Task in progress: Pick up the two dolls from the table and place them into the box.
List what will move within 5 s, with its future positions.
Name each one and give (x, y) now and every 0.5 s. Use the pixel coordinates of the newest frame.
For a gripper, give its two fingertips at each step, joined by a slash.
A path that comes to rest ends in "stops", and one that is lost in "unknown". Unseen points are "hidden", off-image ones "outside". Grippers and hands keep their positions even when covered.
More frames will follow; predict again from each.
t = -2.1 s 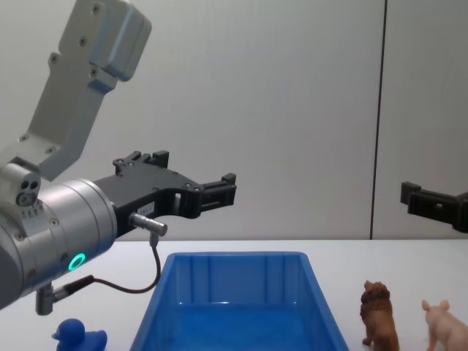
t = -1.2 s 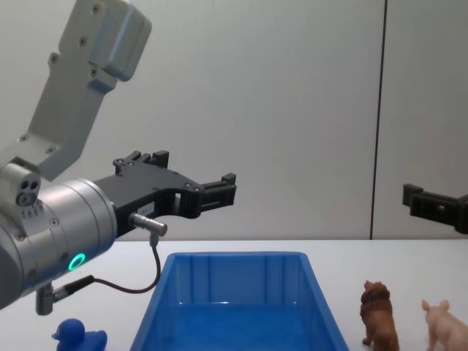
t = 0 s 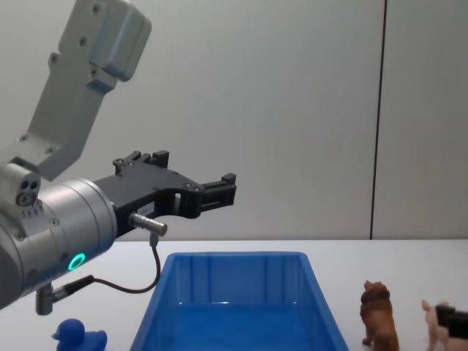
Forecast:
pink toy pig: (450, 331) (450, 331) (450, 331) (451, 318) (442, 276) (396, 220) (327, 238) (269, 331) stops
robot's right gripper: (440, 318)/outside (433, 348)/outside outside outside (444, 306)/(466, 300) (394, 237)/(413, 231) (311, 229)/(329, 225) (259, 249)/(292, 240) (279, 240)/(329, 228) (343, 260)/(396, 247) (368, 302)/(422, 291)

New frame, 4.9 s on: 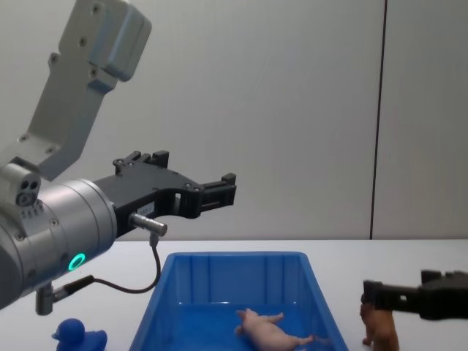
brown toy lion: (380, 320) (380, 320) (380, 320) (378, 318) (383, 291) (371, 230) (313, 226) (244, 316) (180, 350) stops
robot's left gripper: (164, 160)/(227, 183) (164, 160)/(227, 183) (165, 160)/(227, 183) (164, 160)/(227, 183) (164, 160)/(227, 183) (164, 160)/(227, 183) (164, 160)/(227, 183) (164, 160)/(227, 183) (164, 160)/(227, 183) (164, 160)/(227, 183) (146, 165)/(208, 189)
robot's right gripper: (367, 294)/(420, 283) (363, 328)/(417, 319) (353, 346)/(402, 338) (365, 342)/(390, 339) (380, 313)/(398, 310) (369, 252)/(386, 249) (311, 223)/(326, 221) (261, 229)/(296, 226) (293, 222)/(341, 217) (357, 232)/(405, 225) (381, 239)/(430, 231)

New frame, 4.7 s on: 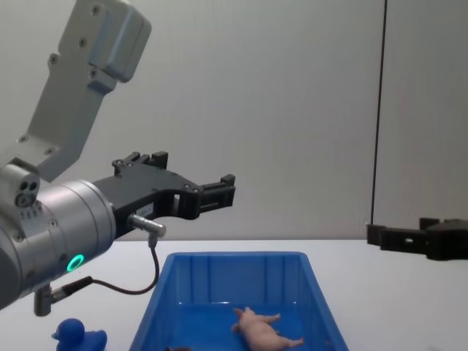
blue rubber duck: (80, 340) (80, 340) (80, 340) (80, 340) (80, 340) (80, 340) (80, 340) (79, 339) (83, 315) (133, 254) (178, 258)
robot's left gripper: (163, 161)/(226, 184) (124, 170)/(186, 196) (77, 207)/(139, 234) (62, 251)/(119, 281) (59, 282)/(112, 315) (65, 307)/(116, 340) (63, 319)/outside (66, 326)/outside (77, 309)/(100, 326) (115, 233)/(135, 247) (197, 193)/(222, 210)
robot's right gripper: (370, 236)/(418, 228) (386, 240)/(435, 232) (390, 242)/(439, 233) stops

